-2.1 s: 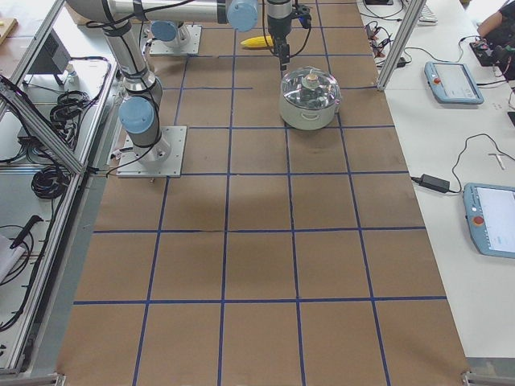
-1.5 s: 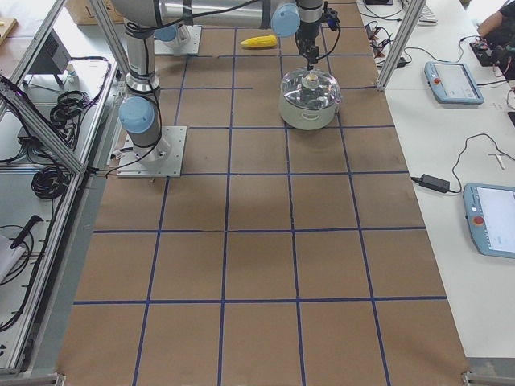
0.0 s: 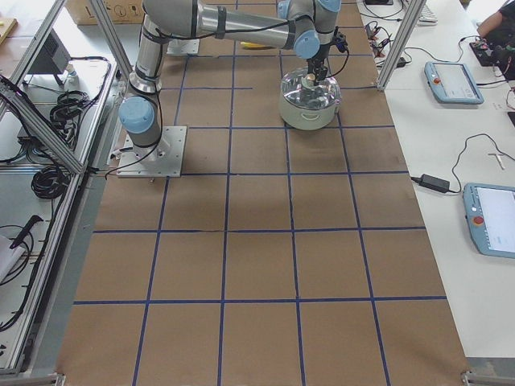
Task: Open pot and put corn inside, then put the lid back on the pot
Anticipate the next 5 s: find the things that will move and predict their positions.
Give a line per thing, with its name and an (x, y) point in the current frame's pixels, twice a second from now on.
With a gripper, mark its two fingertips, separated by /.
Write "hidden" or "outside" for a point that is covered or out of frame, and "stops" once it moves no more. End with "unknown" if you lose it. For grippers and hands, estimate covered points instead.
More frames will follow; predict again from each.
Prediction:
glass pot lid: (311, 87) (310, 86) (299, 74) (287, 64) (273, 65) (266, 67) stops
yellow corn cob: (259, 42) (259, 42) (259, 42) (259, 42) (259, 42) (259, 42) (259, 42) (260, 42) (274, 44) (289, 46) (299, 53)
robot's left gripper: outside outside outside outside (270, 13)/(271, 22) (266, 29)/(268, 38) (264, 37)/(267, 46) (264, 43)/(265, 47) (279, 44)/(279, 47) (297, 48)/(297, 51) (305, 52)/(305, 54)
robot's right gripper: (309, 75)/(316, 86) (309, 77)/(314, 84) (304, 65)/(309, 73) (286, 49)/(291, 58) (269, 49)/(272, 58) (267, 52)/(271, 61) stops

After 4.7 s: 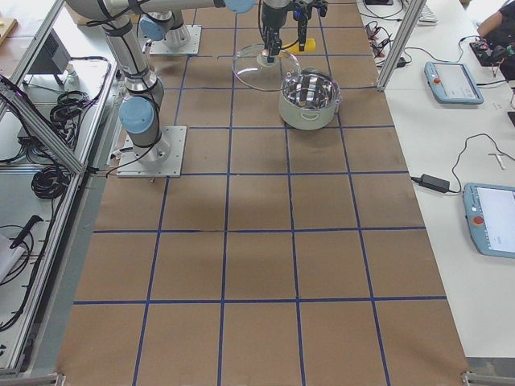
glass pot lid: (266, 68) (267, 68) (269, 68) (271, 69) (273, 70) (283, 73) (294, 77) (304, 81) (310, 85) stops
yellow corn cob: (295, 47) (302, 58) (305, 70) (308, 84) (310, 97) (311, 103) stops
robot's left gripper: (301, 49)/(301, 51) (308, 57)/(309, 60) (316, 67)/(316, 70) (318, 66)/(319, 75) (315, 43)/(317, 53) (295, 9)/(297, 18) outside stops
robot's right gripper: (267, 54)/(271, 63) (267, 54)/(271, 63) (267, 54)/(271, 63) (267, 54)/(271, 63) (269, 55)/(273, 63) (287, 63)/(291, 71) (301, 70)/(306, 78) (308, 71)/(313, 79) (309, 75)/(313, 83) stops

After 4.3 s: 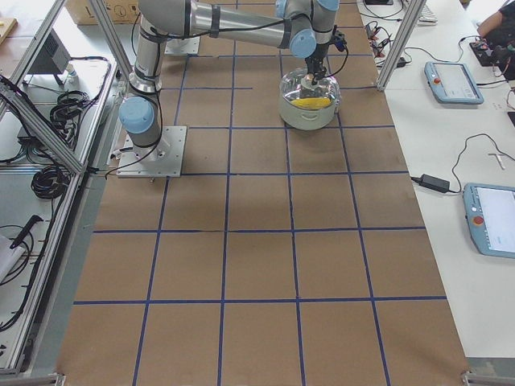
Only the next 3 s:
robot's right gripper: (309, 77)/(314, 85) (309, 78)/(314, 86) (310, 78)/(314, 85) (309, 76)/(314, 83) (311, 75)/(316, 83) (312, 63)/(321, 76) (293, 56)/(301, 70)

